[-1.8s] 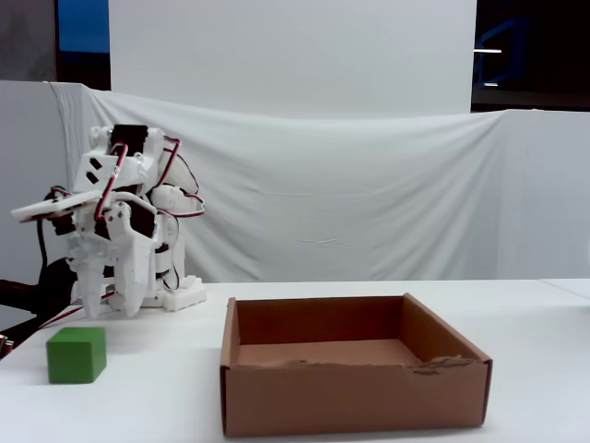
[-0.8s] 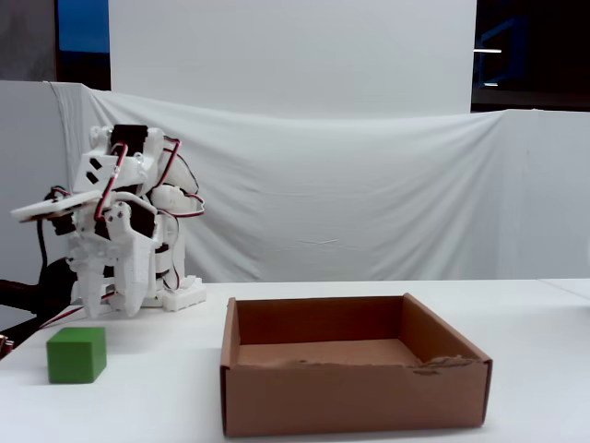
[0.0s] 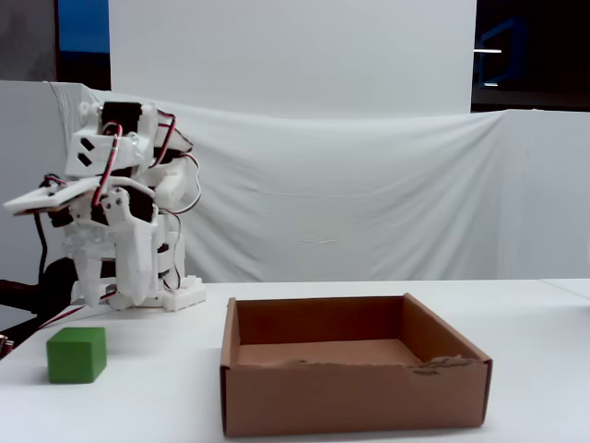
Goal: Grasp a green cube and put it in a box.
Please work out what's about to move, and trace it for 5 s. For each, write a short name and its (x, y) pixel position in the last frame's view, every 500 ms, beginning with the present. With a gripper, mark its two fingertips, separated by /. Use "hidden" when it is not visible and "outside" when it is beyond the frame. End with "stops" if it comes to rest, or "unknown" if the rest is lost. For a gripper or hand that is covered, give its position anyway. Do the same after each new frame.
white robot gripper: (93, 305)/(138, 304) (77, 300)/(123, 300) (70, 302)/(134, 300) (53, 318)/(125, 316) (36, 336)/(115, 330) (38, 349)/(122, 342) (45, 354)/(120, 349) (53, 359)/(118, 356) (52, 360)/(116, 357) (48, 360)/(109, 358) (54, 352)/(110, 352)

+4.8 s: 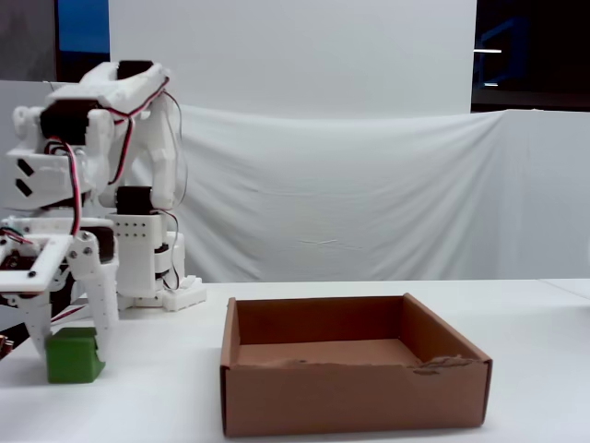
green cube: (76, 355) (91, 335) (106, 315) (176, 265) (251, 267) (275, 299) (282, 326) (284, 340) (278, 344) stops
white robot gripper: (48, 361)/(103, 360) (63, 340)/(119, 339) (78, 319)/(135, 319) (152, 270)/(204, 266) (231, 272)/(273, 255) (255, 306)/(297, 288) (264, 334)/(306, 317) (266, 348)/(308, 331) (244, 322)/(292, 311) (194, 316)/(241, 309) (138, 317)/(181, 313)

